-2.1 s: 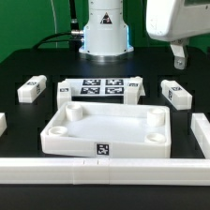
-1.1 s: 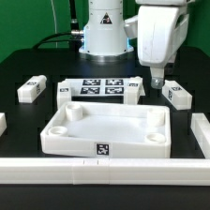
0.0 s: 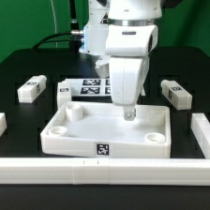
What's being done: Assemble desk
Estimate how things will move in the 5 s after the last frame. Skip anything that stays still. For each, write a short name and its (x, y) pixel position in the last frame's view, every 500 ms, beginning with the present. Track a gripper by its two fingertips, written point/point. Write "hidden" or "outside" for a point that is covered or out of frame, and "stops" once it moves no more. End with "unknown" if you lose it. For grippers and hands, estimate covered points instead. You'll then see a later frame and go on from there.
white square tabletop: (107, 130) (107, 130) (104, 133) (107, 134) (116, 136) (136, 137) (140, 139) stops
gripper: (130, 118)/(135, 104) (126, 126)/(132, 112) (129, 120)/(129, 118) (129, 120)/(129, 118) (137, 121)/(137, 120) (147, 124)/(147, 122) (148, 129)/(146, 118) (149, 112)/(150, 99) (176, 95)/(184, 86) (171, 95)/(187, 86) (176, 89)/(205, 83)

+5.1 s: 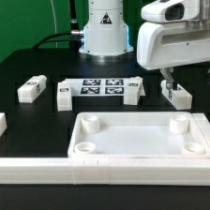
white table leg: (177, 95) (177, 95) (177, 95) (177, 95) (177, 95) hidden hidden hidden hidden (171, 72) (174, 67)
gripper: (176, 88)/(207, 83) (180, 89)/outside (170, 84)/(202, 82) (166, 84)/(196, 82) (169, 89)/(198, 84) (167, 95)/(196, 91) (168, 102)/(195, 97) (176, 101)/(188, 99) (173, 90)/(186, 88) (170, 73)/(184, 71) (173, 65)/(189, 62)

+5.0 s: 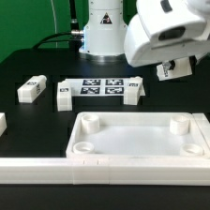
white table leg: (174, 67) (180, 71) (187, 75) (192, 75) (198, 72) (200, 70) (196, 72) (197, 80) (199, 91) (198, 96) (195, 103)
gripper: (173, 65)/(189, 62) (176, 68)/(193, 65) (180, 48)/(199, 46) (191, 38)/outside (192, 34)/outside (197, 36)/outside (181, 36)/(205, 32) (185, 50)/(208, 48) (186, 54)/(208, 51) (186, 60)/(206, 58) (183, 71)/(202, 70)

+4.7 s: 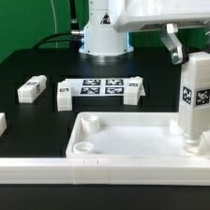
white table leg: (196, 98) (194, 106) (196, 109) (198, 111) (199, 113) stops
gripper: (185, 63)/(204, 61) (186, 71)/(204, 70) (191, 75)/(208, 73) (191, 79)/(208, 77) (193, 80)/outside (182, 82)/outside (184, 62)/outside (189, 66)/outside (193, 80)/outside (190, 84)/outside (182, 90)/outside

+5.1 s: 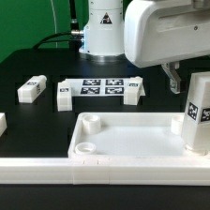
gripper: (185, 90)/outside (190, 89)/(208, 85) (187, 87)/(208, 86) (188, 86)/(208, 88) (193, 85)/outside (178, 85)/outside (180, 90)/outside (180, 92)/outside (188, 91)/outside (188, 91)/(208, 88) (187, 90)/(208, 91)

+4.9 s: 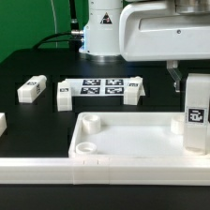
gripper: (187, 90)/(208, 91) (187, 89)/(206, 93) (179, 92)/outside (181, 95)/outside (181, 96)/outside (189, 95)/outside (187, 95)/(208, 92) (182, 95)/(205, 96) (183, 94)/(202, 98) (175, 92)/outside (174, 95)/outside

